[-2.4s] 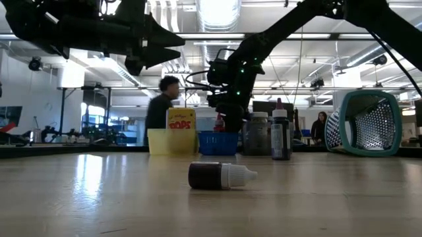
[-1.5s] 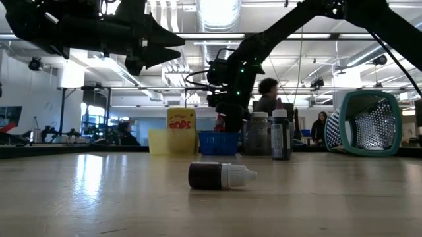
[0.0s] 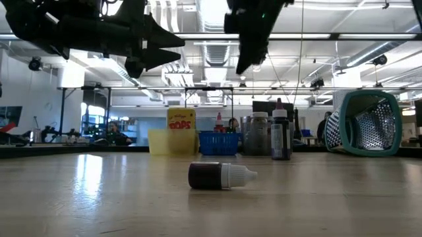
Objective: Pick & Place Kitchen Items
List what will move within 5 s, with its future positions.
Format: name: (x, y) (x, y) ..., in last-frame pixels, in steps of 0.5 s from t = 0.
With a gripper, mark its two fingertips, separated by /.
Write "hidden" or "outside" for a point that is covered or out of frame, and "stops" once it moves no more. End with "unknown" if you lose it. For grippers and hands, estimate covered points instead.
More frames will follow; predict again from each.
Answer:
robot's left gripper: (180, 56)/(185, 43) (180, 57)/(185, 44) (183, 61)/(181, 48) (177, 16)/outside (200, 52)/(174, 27) (205, 77)/(183, 60) (198, 116)/(183, 112) (194, 139)/(177, 141) (199, 155)/(184, 163) (205, 181)/(190, 195) (197, 182)/(183, 196)
robot's right gripper: (237, 75)/(237, 77) (248, 18)/(248, 18) (284, 5)/(283, 5) (311, 47)/(311, 47) (319, 50)/(319, 50) (326, 71)/(326, 71) (321, 65)/(321, 65) stops

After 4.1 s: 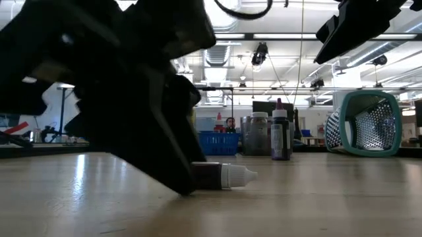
small dark dropper bottle with white cap: (222, 176) (222, 176) (223, 176) (223, 176) (223, 175) (239, 149) (249, 98) (249, 43) (249, 28) stops
robot's left gripper: (201, 173)/(184, 184) (201, 181)/(186, 195) (195, 182)/(183, 196) (194, 183)/(183, 195) (193, 184)/(187, 192) (204, 158)/(200, 161) (238, 97)/(240, 92) (243, 45)/(242, 34) (243, 41)/(241, 30) (242, 43)/(241, 32) (242, 45)/(240, 34)
robot's right gripper: (319, 62)/(319, 62) (319, 63)/(319, 63) (319, 64)/(319, 64) (320, 64)/(320, 64) (320, 64)/(320, 64) (319, 64)/(319, 64) (319, 63)/(319, 63) (296, 36)/(296, 36) (281, 14)/(277, 21) (257, 25)/(250, 35) (254, 28)/(249, 35)

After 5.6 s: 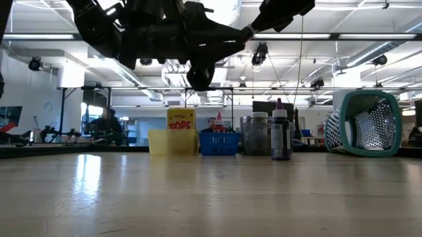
small dark dropper bottle with white cap: (249, 31) (252, 41) (241, 64) (230, 86) (222, 108) (221, 118) (221, 130) hidden hidden hidden hidden
robot's left gripper: (242, 45)/(240, 35) (238, 63)/(237, 43) (183, 66)/(190, 54) (180, 68)/(186, 58) (179, 71)/(185, 61) stops
robot's right gripper: (253, 29)/(252, 31) (258, 34)/(256, 36) (247, 57)/(248, 58) (229, 85)/(229, 86) (222, 103)/(223, 103) (223, 112)/(224, 112) (221, 126)/(222, 126) (223, 137)/(224, 137) (222, 143)/(223, 143) (221, 140)/(224, 141) (223, 129)/(225, 130)

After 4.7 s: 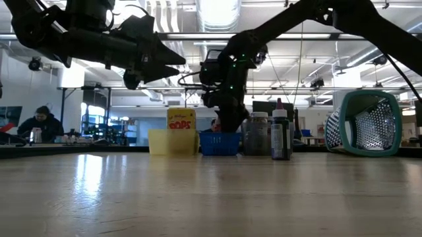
robot's left gripper: (179, 72)/(185, 61) (179, 72)/(185, 61) (179, 72)/(185, 61) (185, 62)/(190, 49) (140, 50)/(150, 42) (134, 24)/(142, 6) (129, 27)/(137, 7) (137, 23)/(147, 4) (126, 39)/(149, 13) (22, 29)/(86, 30) outside/(37, 52)
robot's right gripper: (224, 140)/(227, 140) (224, 115)/(226, 116) (228, 68)/(229, 68) (254, 44)/(254, 44) (293, 71)/(293, 71) (310, 73)/(310, 73) (314, 49)/(314, 49) (319, 38)/(319, 38) stops

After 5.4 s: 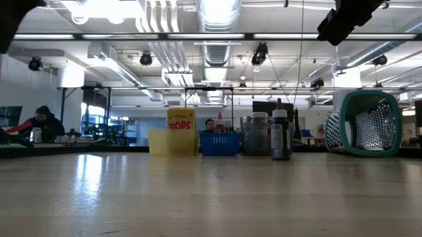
green Apple Jacks cereal box: hidden hidden hidden hidden hidden hidden hidden hidden (13, 131) (92, 115) (151, 93)
robot's left gripper: outside outside outside outside outside outside outside outside outside/(48, 129) (92, 113)/(127, 103) (155, 70)/(184, 66)

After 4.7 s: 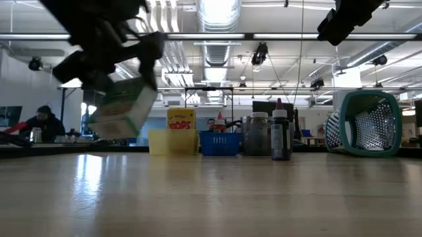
green Apple Jacks cereal box: (123, 109) (170, 83) (175, 99) (176, 97) (173, 105) (174, 108) (175, 112) (176, 117) (177, 119) (175, 124) (174, 128)
robot's left gripper: (125, 96)/(156, 88) (162, 65)/(190, 62) (164, 84)/(191, 82) (164, 82)/(190, 80) (163, 87)/(189, 88) (165, 90)/(190, 90) (165, 91)/(189, 92) (166, 97)/(191, 98) (167, 100)/(192, 102) (164, 106)/(189, 106) (163, 108)/(188, 109)

